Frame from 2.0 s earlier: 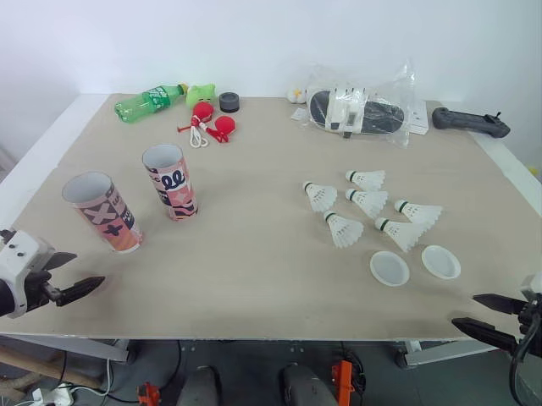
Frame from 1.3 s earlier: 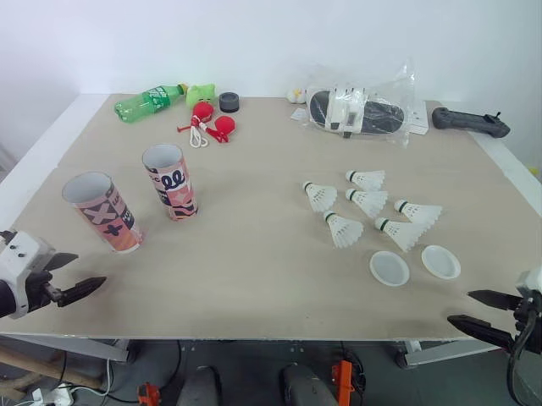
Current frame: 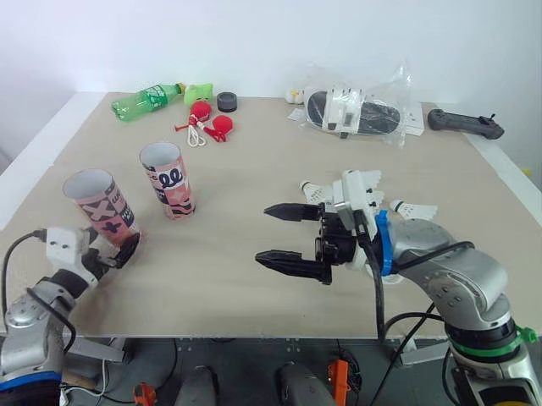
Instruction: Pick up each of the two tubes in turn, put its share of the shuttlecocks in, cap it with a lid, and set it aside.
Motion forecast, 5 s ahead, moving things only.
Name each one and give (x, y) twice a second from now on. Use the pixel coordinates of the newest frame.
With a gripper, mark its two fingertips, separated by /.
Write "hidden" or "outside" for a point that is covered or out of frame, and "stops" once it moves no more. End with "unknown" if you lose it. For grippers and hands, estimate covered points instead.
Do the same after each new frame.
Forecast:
pink tube with X pattern: (103, 210) (108, 203) (89, 213) (140, 217) (193, 227) (211, 230) (215, 230) (219, 231) (225, 232) stops
white shuttlecock: hidden hidden hidden (340, 227) (343, 229) (347, 230) (346, 231) (330, 227) (292, 216) (264, 219) hidden
white shuttlecock: (317, 195) (317, 195) (317, 195) (317, 195) (319, 195) (324, 196) (327, 197) (328, 197) hidden hidden hidden
white shuttlecock: hidden hidden hidden (395, 231) (401, 234) (406, 236) (408, 237) stops
white shuttlecock: (415, 213) (415, 213) (415, 213) (415, 213) (420, 214) (425, 217) (428, 218) (429, 219) hidden hidden hidden
white shuttlecock: (364, 200) (364, 200) (364, 200) (364, 200) (368, 202) (373, 203) (375, 204) (377, 205) hidden hidden hidden
round white plastic lid: (386, 267) (386, 267) (386, 267) (386, 267) hidden (394, 272) (395, 273) (396, 273) (396, 271) (397, 272) hidden
left gripper: (100, 225)/(139, 233) (114, 215)/(152, 218) (97, 225)/(135, 228) (140, 237)/(159, 261) (177, 242)/(189, 268) (191, 241)/(200, 266) (195, 241)/(204, 265) (199, 241)/(208, 265) (205, 242)/(214, 267) (209, 243)/(218, 267) (209, 243)/(218, 267)
right gripper: (263, 211)/(255, 257) (261, 210)/(252, 255) (274, 213)/(264, 255) (328, 244)/(315, 277) (342, 239)/(316, 263) (343, 231)/(314, 243) (346, 228)/(325, 238) (331, 224)/(318, 234) (287, 216)/(279, 228) (268, 202)/(267, 236) (285, 196)/(278, 233)

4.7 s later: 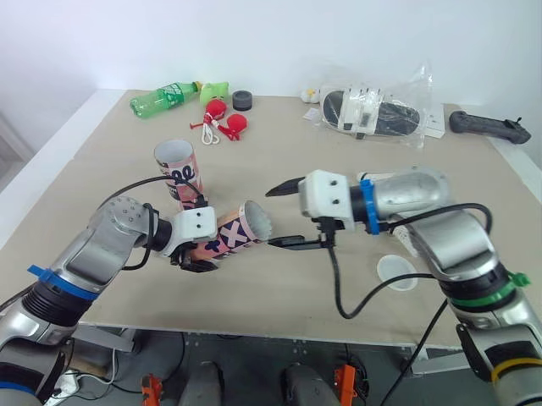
white shuttlecock: hidden hidden (328, 196) (324, 193) (296, 167) hidden hidden hidden hidden hidden hidden
white shuttlecock: hidden hidden (429, 217) (429, 217) hidden hidden hidden hidden (436, 217) (438, 214) (438, 209)
left gripper: (209, 243)/(218, 267) (209, 243)/(218, 267) (209, 243)/(218, 267) (209, 243)/(218, 267) (211, 243)/(220, 267) (212, 242)/(221, 267) (213, 241)/(223, 266) (216, 242)/(226, 266) stops
right gripper: (265, 195)/(268, 242) (299, 196)/(285, 226) (332, 198)/(303, 211) (326, 189)/(312, 196) (290, 166)/(283, 177) (299, 168)/(289, 191) (307, 170)/(295, 206) (364, 198)/(343, 232) (437, 237)/(406, 257) (426, 232)/(392, 250) (413, 224)/(387, 239)

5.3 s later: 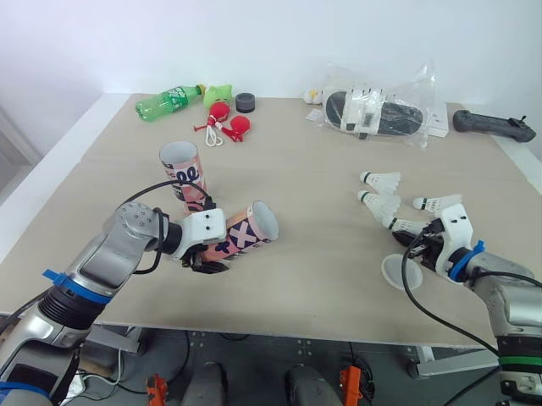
pink tube with X pattern: (239, 232) (238, 232) (239, 232) (242, 231) (242, 231) (242, 231) (239, 232) (237, 233) (242, 231) (268, 228) (284, 222)
white shuttlecock: (407, 228) (407, 216) (373, 209) (288, 208) (266, 220) (265, 220) hidden hidden (263, 221) (282, 215) (287, 202)
white shuttlecock: (438, 206) (434, 212) (432, 216) hidden (429, 225) hidden hidden (424, 222) hidden (438, 229) (432, 227)
white shuttlecock: (379, 205) (373, 206) (368, 207) hidden (378, 211) (378, 211) hidden hidden (379, 211) (384, 212) (378, 209)
round white plastic lid: (401, 271) (401, 271) (402, 272) (406, 275) (406, 275) (406, 275) (400, 272) (398, 271) (406, 276) (411, 279) (406, 276)
left gripper: (220, 244)/(229, 268) (220, 244)/(229, 268) (221, 243)/(230, 268) (224, 243)/(235, 267) (224, 243)/(235, 267) (224, 243)/(235, 267) (222, 243)/(232, 267) (221, 243)/(231, 267) (225, 242)/(236, 266) (250, 242)/(263, 267) (280, 237)/(301, 258)
right gripper: (405, 226)/(392, 233) (398, 217)/(388, 224) (363, 211)/(355, 220) (284, 211)/(278, 222) (279, 184)/(280, 235) (268, 211)/(269, 217) (257, 218)/(258, 223) (251, 221)/(253, 226) (271, 207)/(272, 212) (362, 196)/(365, 222) (401, 226)/(414, 266)

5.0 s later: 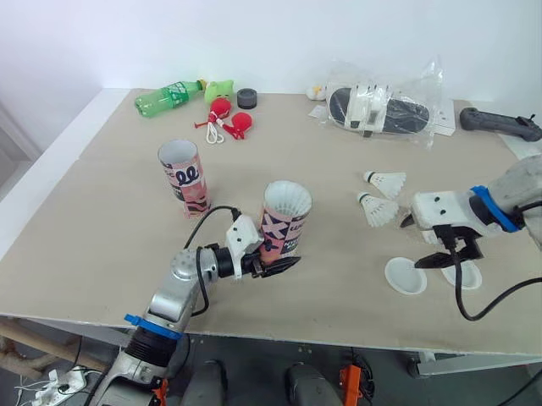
white shuttlecock: (287, 202) (282, 210) (281, 213) (282, 212) (285, 211) hidden hidden hidden hidden hidden hidden
round white plastic lid: (406, 276) (404, 275) (383, 250) (349, 210) (309, 182) (295, 197) (289, 205) (286, 205) stops
right gripper: (401, 226)/(414, 266) (391, 240)/(401, 271) (370, 222)/(375, 243) (339, 184)/(340, 193) (296, 157)/(298, 163) (281, 177)/(283, 183) (273, 186)/(276, 193) (269, 187)/(271, 194) (274, 187)/(276, 194) stops

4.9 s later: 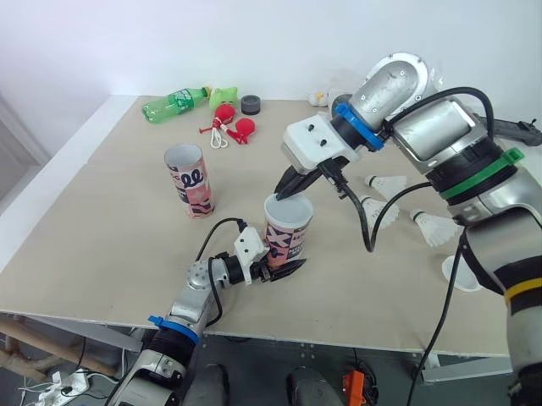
right gripper: (274, 193)/(277, 200) (271, 184)/(274, 191) (272, 181)/(275, 187) (275, 182)/(278, 189) (277, 185)/(283, 197) (273, 178)/(289, 205) (273, 174)/(288, 199) (275, 186)/(280, 195) (272, 208)/(275, 213) (275, 210)/(279, 215) (279, 211)/(282, 216)

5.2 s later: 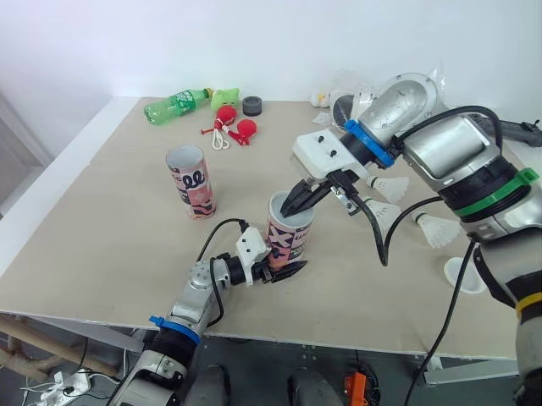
pink tube with X pattern: (290, 230) (286, 231) (292, 232) (289, 241) (281, 237) (274, 234) (267, 230) (297, 196) (452, 184) (539, 222) (539, 254)
round white plastic lid: (291, 209) (288, 209) (295, 211) (293, 224) (283, 219) (275, 215) (268, 210) (307, 173) hidden hidden hidden
left gripper: (286, 240)/(307, 261) (283, 240)/(305, 261) (290, 243)/(312, 263) (286, 244)/(303, 275) (256, 251)/(271, 284) (228, 250)/(241, 284) (222, 226)/(237, 260) (230, 206)/(247, 240) (299, 187)/(317, 224) (355, 189)/(373, 230) (368, 199)/(385, 241)
right gripper: (280, 211)/(284, 217) (276, 211)/(279, 216) (300, 182)/(304, 196) (330, 201)/(328, 238) (303, 222)/(296, 256) (278, 239)/(266, 271) (263, 235)/(252, 264) (285, 206)/(267, 230) (445, 190)/(419, 203) (539, 219)/(514, 226) (540, 245)/(519, 250)

